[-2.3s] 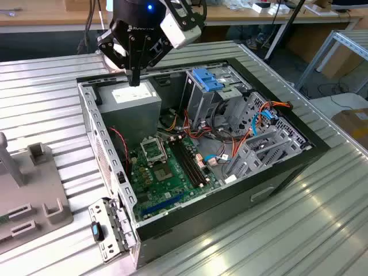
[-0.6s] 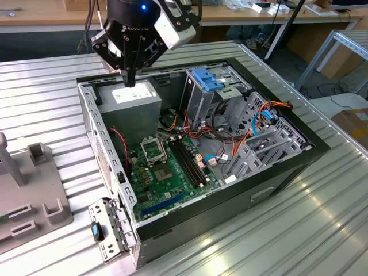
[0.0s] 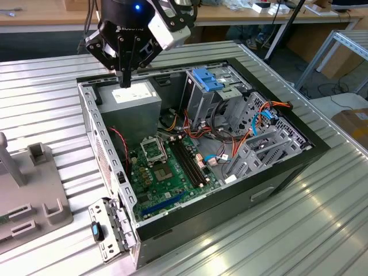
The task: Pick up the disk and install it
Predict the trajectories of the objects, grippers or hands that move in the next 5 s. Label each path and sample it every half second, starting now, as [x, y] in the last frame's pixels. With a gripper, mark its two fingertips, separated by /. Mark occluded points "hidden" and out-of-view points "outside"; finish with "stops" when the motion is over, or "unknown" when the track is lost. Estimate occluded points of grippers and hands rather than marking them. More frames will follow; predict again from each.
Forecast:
gripper: [124, 86]/[124, 86] [120, 87]/[120, 87] [115, 87]/[115, 87] [111, 88]/[111, 88] [107, 89]/[106, 89] [104, 89]/[103, 89] [101, 90]/[101, 90] [98, 90]/[98, 91] [95, 91]/[94, 91] [91, 92]/[90, 92] [87, 92]/[87, 92]

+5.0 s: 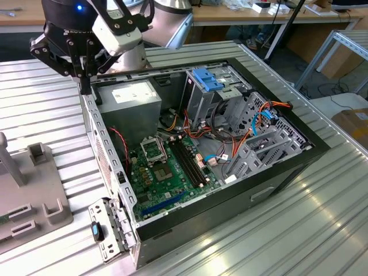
gripper: [87, 92]/[87, 92] [81, 93]/[81, 93] [76, 95]/[75, 95] [70, 95]/[70, 95] [63, 97]/[63, 97] [54, 98]/[54, 98] [41, 101]/[41, 101] [22, 105]/[21, 105] [20, 105]/[19, 105] [15, 106]/[14, 106] [0, 108]/outside

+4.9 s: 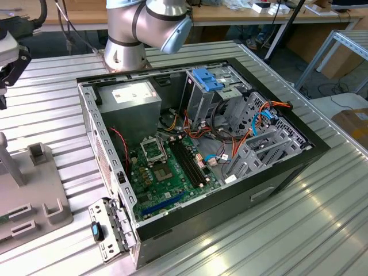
gripper: [4, 107]/[4, 107] outside outside outside outside outside outside outside outside outside outside

